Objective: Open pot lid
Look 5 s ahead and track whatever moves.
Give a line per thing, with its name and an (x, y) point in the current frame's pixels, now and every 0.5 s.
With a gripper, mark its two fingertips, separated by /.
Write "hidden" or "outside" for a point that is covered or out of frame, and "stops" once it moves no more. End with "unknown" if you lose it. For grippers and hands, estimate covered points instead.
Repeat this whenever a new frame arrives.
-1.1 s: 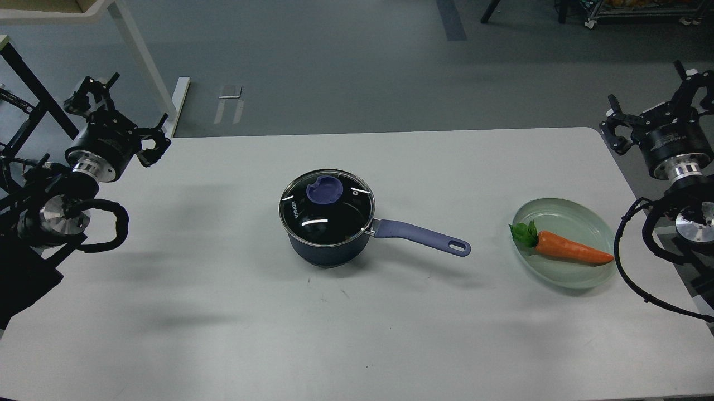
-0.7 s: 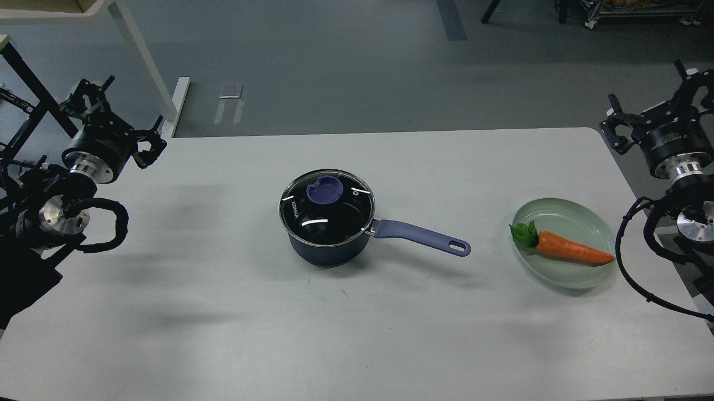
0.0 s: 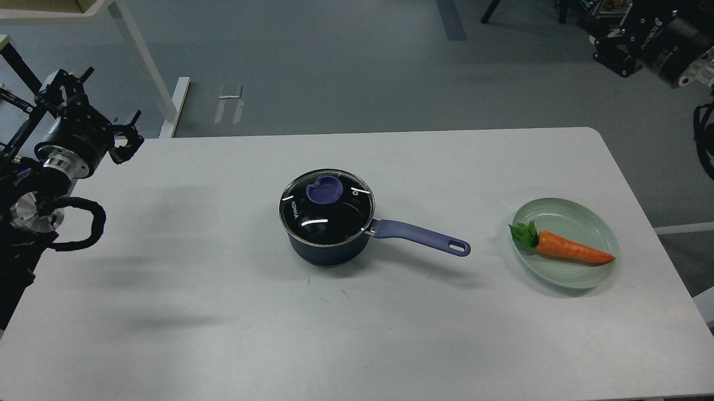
glass lid with blue knob: (327, 207) (327, 207) (327, 207) (327, 206) (326, 206) (326, 205) (326, 205) (326, 205) (327, 206) (328, 203) (248, 172)
robot's left gripper: (92, 72)/(135, 111) (81, 69)/(123, 109) (76, 73)/(118, 113) (82, 72)/(123, 112) (104, 55)/(136, 100) (209, 17)/(212, 62) (344, 144)/(312, 125) (344, 199)/(319, 166) (342, 208)/(323, 181) (340, 199)/(330, 184) (254, 157)/(242, 144)
robot's right gripper: outside/(595, 13) (392, 110)/(426, 107) (390, 239)/(406, 208) (408, 252)/(420, 228) (410, 243)/(415, 234) stops

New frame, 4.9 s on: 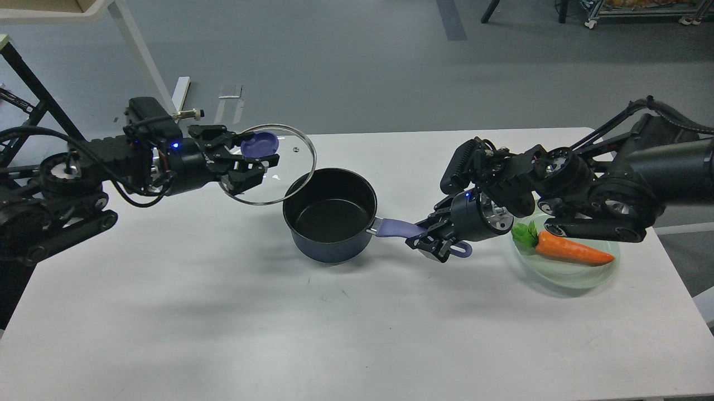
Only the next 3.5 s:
glass lid with blue knob: (267, 165) (152, 211) (156, 233) (157, 235) stops
robot's left gripper: (277, 157)/(264, 144) (161, 203)/(146, 193) (163, 226)/(145, 215) (167, 230)/(138, 214) (151, 168)/(112, 162) (146, 52)/(124, 78) (149, 9)/(170, 56) (159, 34)/(189, 77)
robot's right gripper: (412, 241)/(416, 233) (412, 240)/(417, 232) (413, 239)/(417, 230) (413, 241)/(419, 229) (401, 254)/(419, 222) (441, 50)/(475, 50) outside outside/(612, 48)

